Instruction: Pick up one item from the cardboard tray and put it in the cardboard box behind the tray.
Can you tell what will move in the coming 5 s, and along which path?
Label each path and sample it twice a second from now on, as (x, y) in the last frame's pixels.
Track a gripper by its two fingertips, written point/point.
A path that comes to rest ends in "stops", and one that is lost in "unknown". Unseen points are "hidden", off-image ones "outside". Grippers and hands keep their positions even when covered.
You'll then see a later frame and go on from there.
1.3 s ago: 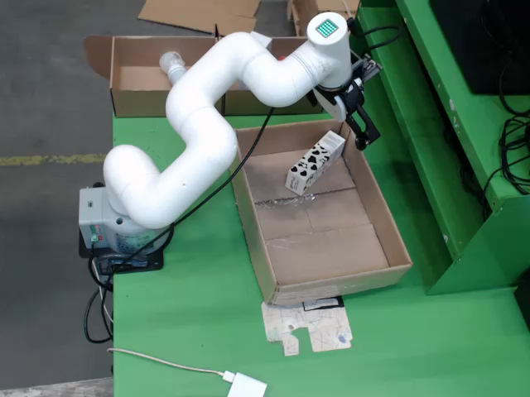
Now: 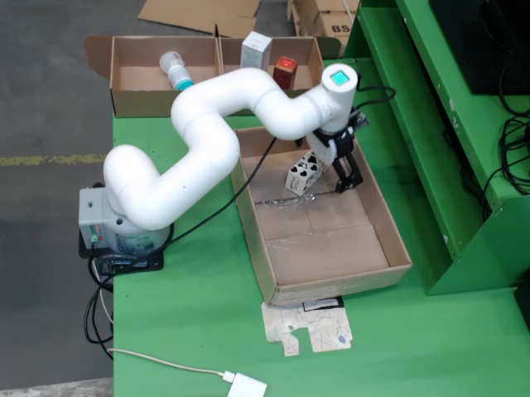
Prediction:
black two-finger gripper: (340, 189)/(300, 146) (336, 193)/(296, 150) (336, 193)/(296, 150) (336, 193)/(296, 150) (336, 193)/(296, 150) (332, 197)/(292, 154) (326, 203)/(287, 159) (320, 209)/(282, 165) (333, 203)/(295, 161) (337, 199)/(298, 157) (336, 198)/(300, 159)

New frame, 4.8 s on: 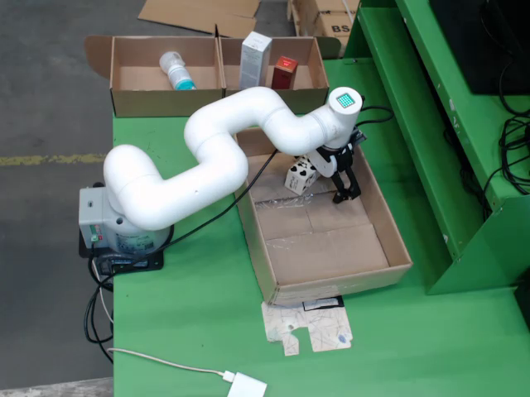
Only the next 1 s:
black two-finger gripper: (337, 199)/(298, 157) (334, 196)/(304, 163) (332, 193)/(309, 168)

